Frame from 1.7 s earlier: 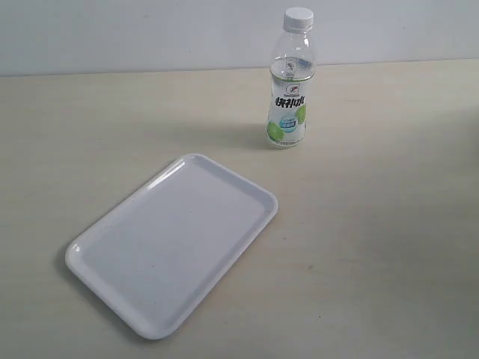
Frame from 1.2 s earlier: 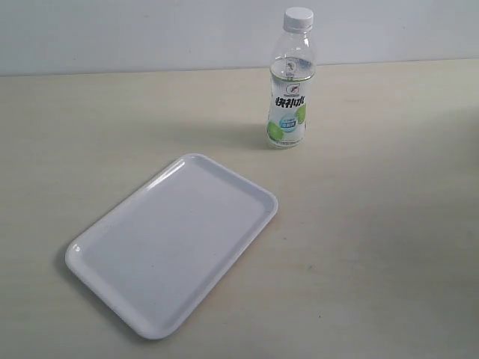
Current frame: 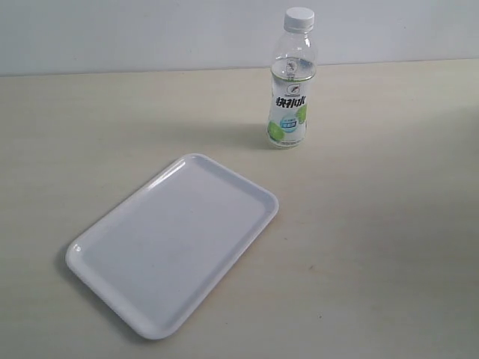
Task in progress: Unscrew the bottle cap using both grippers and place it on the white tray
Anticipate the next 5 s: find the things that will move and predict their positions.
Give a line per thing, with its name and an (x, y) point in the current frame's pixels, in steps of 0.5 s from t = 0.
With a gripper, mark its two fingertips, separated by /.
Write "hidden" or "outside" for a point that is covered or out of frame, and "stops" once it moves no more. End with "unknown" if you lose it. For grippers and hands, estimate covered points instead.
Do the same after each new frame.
robot's right gripper: outside outside outside (429, 99)/(430, 99) (381, 117)/(385, 115) (332, 140)/(365, 123) (309, 137)/(340, 114) (276, 114)/(313, 92) (275, 108)/(311, 87) (271, 119)/(306, 99) (271, 117)/(305, 100)

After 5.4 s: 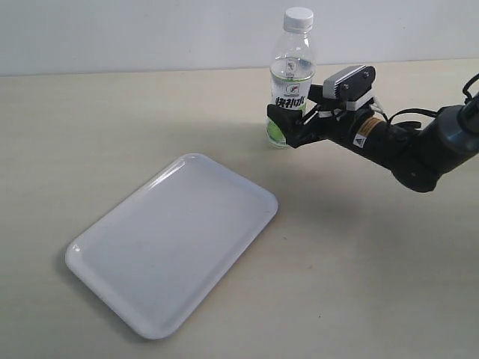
clear plastic bottle: (290, 85) (290, 85) (290, 85) (290, 85) (291, 84) (289, 85) (283, 88) (282, 93) (282, 95) stops
white bottle cap: (299, 19) (299, 19) (299, 19) (299, 19) (299, 18) (294, 18) (286, 19) (288, 25) stops
robot's right gripper: (269, 110)/(304, 90) (266, 124)/(299, 103) (265, 115)/(298, 93) (266, 117)/(299, 95) (270, 114)/(294, 99) (267, 117)/(291, 100) (261, 123)/(283, 104) (261, 125)/(282, 106) (257, 125)/(276, 106) (258, 129)/(278, 111) (259, 136)/(279, 117)

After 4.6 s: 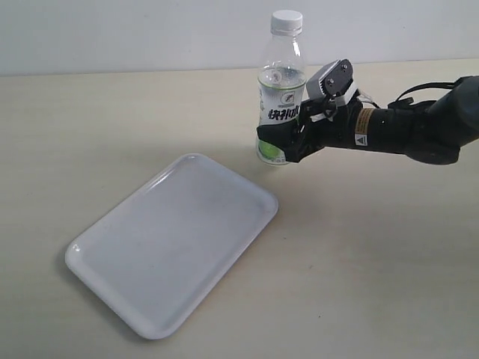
clear plastic bottle: (281, 96) (282, 99) (280, 101) (276, 103) (274, 105) (274, 107) (271, 110) (261, 111) (263, 107) stops
white bottle cap: (287, 22) (288, 26) (284, 30) (276, 35) (272, 38) (271, 41) (266, 45) (250, 54) stops
robot's left gripper: outside outside outside outside outside outside outside (224, 1)/(234, 51) (255, 15)/(260, 73) (246, 27)/(249, 80) (252, 16)/(254, 70)
robot's right gripper: (258, 131)/(278, 113) (259, 136)/(279, 117) (258, 139)/(277, 118) (256, 141)/(272, 114) (257, 143)/(273, 116) (258, 146)/(274, 118) (258, 147)/(273, 119) (250, 147)/(266, 118) (254, 144)/(270, 112) stops

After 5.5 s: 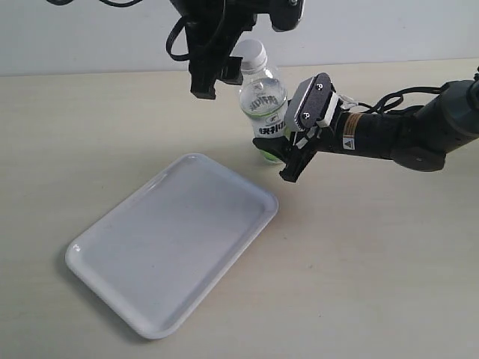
white bottle cap: (250, 55) (250, 56) (257, 61) (259, 60) stops
robot's left gripper: (246, 30)/(237, 83) (251, 28)/(245, 81) (263, 44)/(256, 95) (254, 27)/(251, 77) (257, 25)/(256, 75) (258, 29)/(257, 78) (260, 37)/(259, 85) (258, 32)/(257, 81) (265, 37)/(265, 83) (266, 42)/(266, 75) (263, 42)/(269, 73)

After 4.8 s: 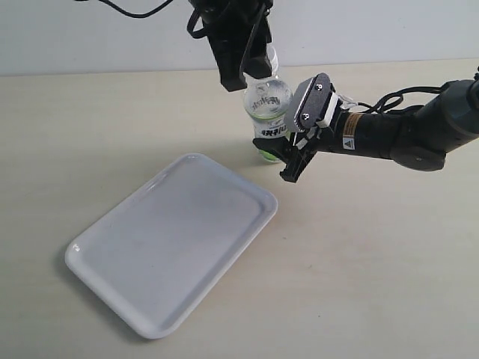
robot's left gripper: (265, 42)/(266, 75) (259, 44)/(274, 70) (255, 46)/(279, 64) (251, 43)/(283, 68) (263, 29)/(273, 83) (276, 17)/(267, 78) (274, 37)/(265, 91) (269, 45)/(263, 81) (260, 50)/(272, 78) (261, 56)/(283, 76) (261, 54)/(283, 73)

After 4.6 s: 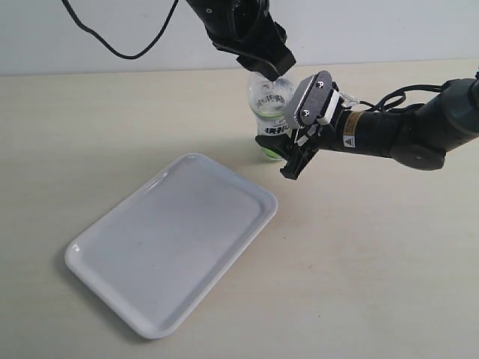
robot's left gripper: (261, 56)/(284, 76) (260, 54)/(283, 73) (259, 51)/(282, 71) (260, 51)/(281, 71) (260, 32)/(289, 59) outside/(279, 28) (275, 8)/(263, 63) (280, 19)/(268, 72) (280, 33)/(268, 84) (276, 44)/(268, 79) (273, 46)/(279, 77)

